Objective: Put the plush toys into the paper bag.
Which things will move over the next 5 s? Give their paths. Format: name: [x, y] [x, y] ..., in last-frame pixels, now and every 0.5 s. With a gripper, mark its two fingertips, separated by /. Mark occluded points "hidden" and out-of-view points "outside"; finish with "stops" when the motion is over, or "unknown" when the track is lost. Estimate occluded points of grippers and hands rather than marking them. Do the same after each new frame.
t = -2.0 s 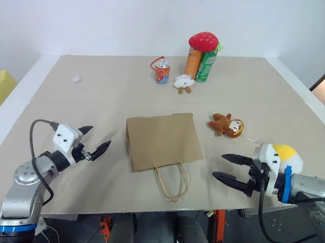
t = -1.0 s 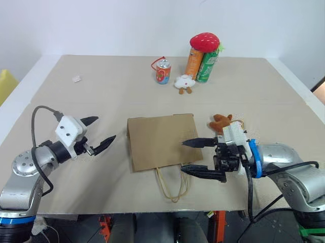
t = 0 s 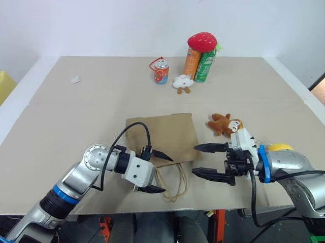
brown paper bag: [163, 142] [162, 138] [162, 125] [162, 123] [164, 129] [166, 128] [168, 128] [164, 122] [162, 117] [161, 113] [162, 113]
left gripper: [173, 161]/[166, 190] [179, 146]/[177, 160] [171, 119]/[172, 122] [173, 111]/[175, 113] [172, 99]/[173, 101] [186, 82]/[188, 85] [194, 82]/[196, 85] [167, 78]/[169, 81] [163, 83]/[165, 85] [166, 87]/[168, 89] [164, 81]/[165, 83]
right gripper: [193, 147]/[191, 171] [195, 148]/[192, 172] [197, 144]/[192, 166] [179, 137]/[178, 142] [168, 142]/[168, 144] [167, 143]/[166, 145] [167, 143]/[166, 145] [171, 134]/[170, 136] [200, 122]/[191, 126] [235, 112]/[217, 120] [232, 122]/[223, 126]

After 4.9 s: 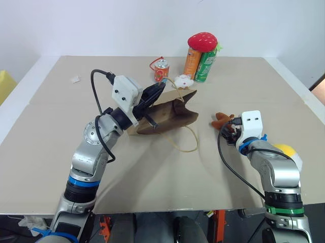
brown monkey plush: [228, 125] [223, 126] [184, 118] [166, 113] [162, 116] [162, 120] [162, 123] [162, 123] [162, 122] [161, 119] hidden
yellow and white plush: [285, 158] [285, 158] [285, 158] hidden [285, 158] [285, 158] [285, 158] [285, 159] [219, 131] [180, 114] [169, 119]
left gripper: [164, 82]/[166, 84] [163, 79]/[165, 81] [165, 79]/[166, 82] [166, 79]/[168, 81] [167, 78]/[169, 80] [170, 81]/[172, 83] [172, 83]/[174, 85] [172, 83]/[174, 85] [171, 84]/[173, 85] [171, 81]/[173, 83] [169, 79]/[171, 81]
right gripper: [233, 121]/[223, 126] [226, 124]/[222, 128] [191, 117]/[188, 123] [171, 113]/[168, 118] [169, 108]/[165, 119] [228, 121]/[215, 127] [284, 136]/[262, 135] [289, 150]/[276, 151] [217, 126]/[212, 128] [178, 108]/[174, 112] [168, 100]/[160, 112]

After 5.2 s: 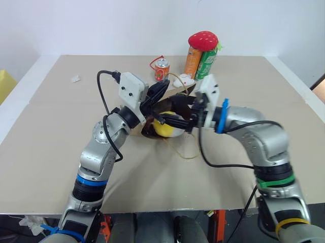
brown paper bag: [163, 112] [163, 115] [163, 115] [168, 117] [172, 120] [169, 121] stops
yellow and white plush: [169, 125] [170, 130] [169, 131] [170, 120] [170, 110] stops
left gripper: [168, 79]/[170, 80] [165, 78]/[167, 80] [164, 78]/[166, 80] [163, 75]/[165, 77] [161, 74]/[162, 76] [152, 80]/[153, 82] [148, 81]/[150, 83] [150, 78]/[156, 84] [147, 77]/[166, 93] [144, 81]/[162, 100] [132, 88]/[149, 109]
right gripper: [169, 99]/[157, 116] [187, 116]/[179, 135] [195, 133]/[186, 148] [198, 121]/[194, 128] [202, 107]/[201, 109] [199, 109]/[198, 111] [198, 108]/[198, 110] [200, 105]/[198, 111] [216, 94]/[210, 111] [220, 90]/[215, 105] [197, 114]/[197, 124]

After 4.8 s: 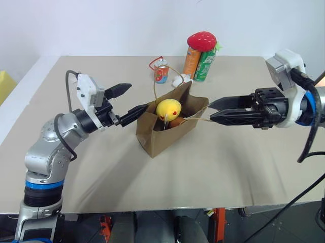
brown paper bag: [169, 121] [169, 120] [169, 119] [168, 117] [168, 118] [169, 120] [168, 119] [167, 117] stops
yellow and white plush: [169, 110] [167, 109] [166, 108] [165, 106] [165, 107] [166, 108] [166, 108] [165, 107] [164, 104] stops
left gripper: [132, 85]/[149, 104] [131, 94]/[147, 115] [133, 105]/[149, 126] [138, 106]/[153, 127] [136, 104]/[151, 124] [125, 100]/[141, 120] [125, 101]/[141, 122] [127, 104]/[142, 125] [129, 104]/[145, 124] [134, 103]/[150, 122] [141, 102]/[154, 118]
right gripper: [208, 105]/[209, 117] [180, 127]/[180, 134] [160, 138]/[159, 141] [156, 136]/[156, 139] [156, 136]/[156, 139] [169, 141]/[168, 144] [163, 137]/[162, 140] [153, 131]/[152, 133] [149, 127]/[148, 130] stops

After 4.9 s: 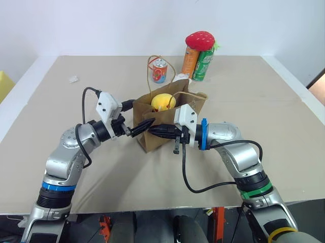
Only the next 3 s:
brown paper bag: [166, 115] [169, 115] [168, 115] [168, 121] [177, 137] [182, 147] [182, 149]
yellow and white plush: [164, 104] [165, 104] [164, 104] [164, 108] [177, 122] [181, 134] [178, 136]
left gripper: [140, 100]/[155, 118] [144, 107]/[150, 114] [144, 108]/[146, 110] [142, 109]/[143, 112] [152, 116]/[154, 119] [153, 126]/[155, 132] [146, 126]/[150, 140]
right gripper: [148, 129]/[148, 131] [148, 128]/[148, 130] [175, 113]/[173, 130] [207, 94]/[204, 119] [224, 84]/[221, 109] [225, 84]/[224, 109] [219, 88]/[219, 112]

